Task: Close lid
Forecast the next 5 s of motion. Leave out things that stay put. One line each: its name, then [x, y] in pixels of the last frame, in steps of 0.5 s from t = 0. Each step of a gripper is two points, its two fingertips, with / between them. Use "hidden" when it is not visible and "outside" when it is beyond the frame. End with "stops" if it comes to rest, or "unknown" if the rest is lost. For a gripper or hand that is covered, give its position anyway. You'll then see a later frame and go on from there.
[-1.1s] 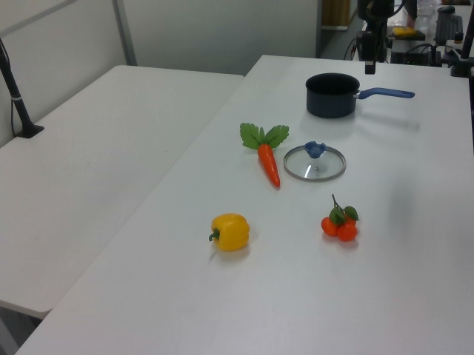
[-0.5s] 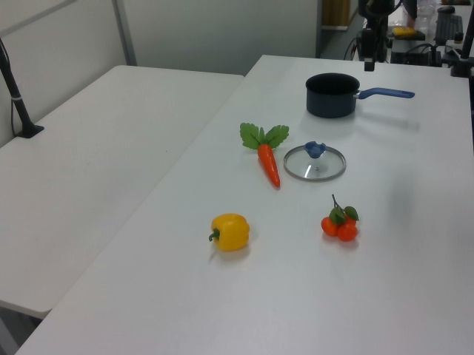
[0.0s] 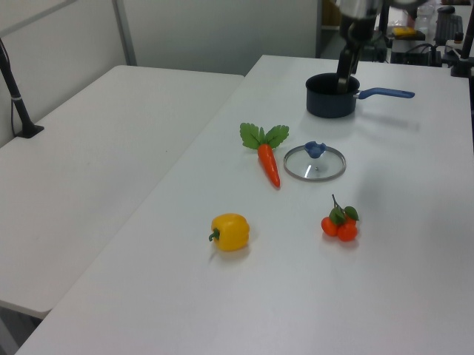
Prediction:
glass lid with blue knob: [315, 161] [315, 161] [315, 161] [315, 161] [313, 159] [312, 134] [322, 93] [334, 76] [337, 76] [334, 78] [332, 80]
gripper: [351, 75]/[342, 90] [332, 111]/[324, 128] [327, 132]/[320, 149] [323, 140]/[316, 155] [320, 145]/[314, 155] [318, 124]/[310, 133] [330, 73]/[320, 81] [342, 60]/[332, 67] [347, 61]/[336, 68] [342, 66]/[331, 73] [340, 67]/[329, 73]

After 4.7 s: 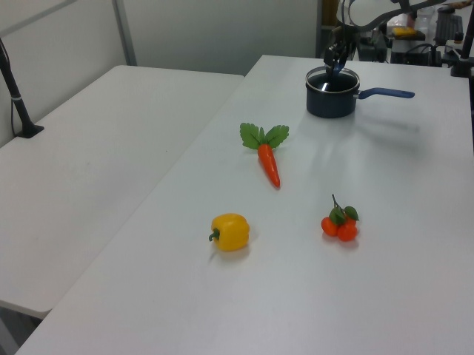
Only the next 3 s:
gripper: [341, 67]/[330, 73] [340, 68]/[328, 74] [340, 69]/[329, 75] [342, 68]/[328, 76] [339, 64]/[322, 74] [324, 63]/[311, 76] [355, 48]/[347, 63]

